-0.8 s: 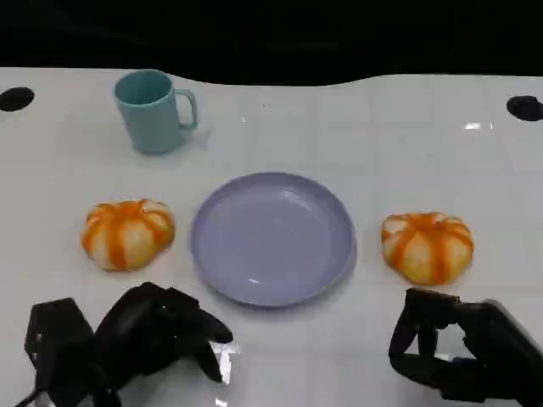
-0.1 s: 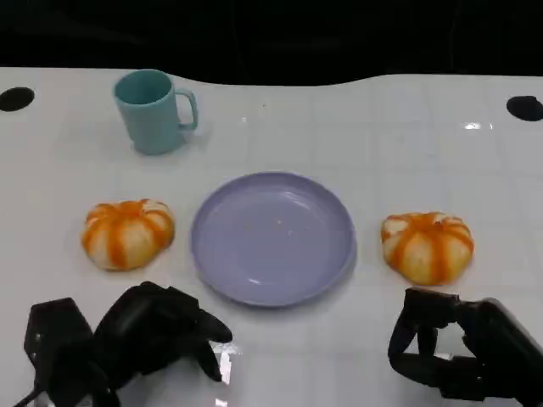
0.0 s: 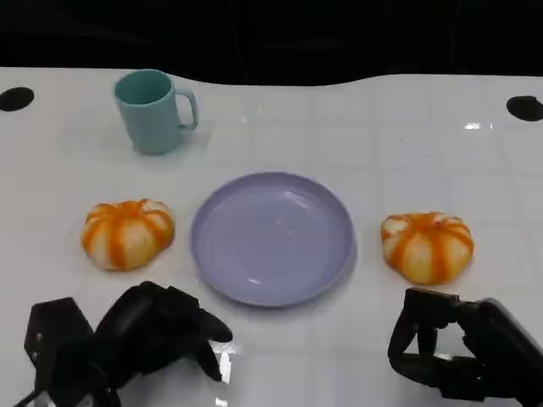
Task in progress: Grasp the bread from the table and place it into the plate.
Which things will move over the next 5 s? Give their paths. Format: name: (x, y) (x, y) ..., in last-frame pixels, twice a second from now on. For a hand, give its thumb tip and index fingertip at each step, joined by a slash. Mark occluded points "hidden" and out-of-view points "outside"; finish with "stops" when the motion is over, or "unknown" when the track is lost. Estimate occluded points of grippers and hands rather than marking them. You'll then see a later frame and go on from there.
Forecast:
orange striped bread: (427, 248) (427, 248) (427, 248) (427, 248) (427, 248) (428, 246) (425, 237) (415, 220) (379, 204) (322, 204) (292, 219)
right robot hand: (390, 359)/(391, 354) (389, 357)/(383, 349) (415, 313)/(387, 246) (414, 303)/(384, 228) (413, 293)/(381, 210) (414, 288)/(387, 206) (410, 280)/(391, 210) (397, 262)/(385, 209) (365, 247)/(352, 200) (315, 245)/(294, 202) (289, 256)/(260, 212)

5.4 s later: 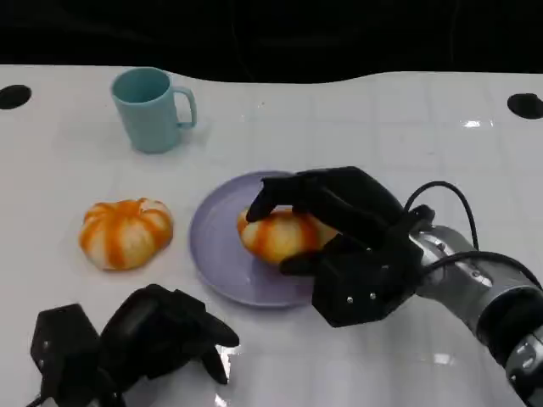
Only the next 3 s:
orange striped bread: (285, 232) (277, 244) (268, 255) (261, 264) stops
right robot hand: (281, 267)/(249, 220) (294, 273)/(263, 228) (307, 279)/(276, 236) (333, 295)/(308, 260) (395, 340)/(393, 334) (406, 350)/(405, 344) (402, 347)/(402, 341)

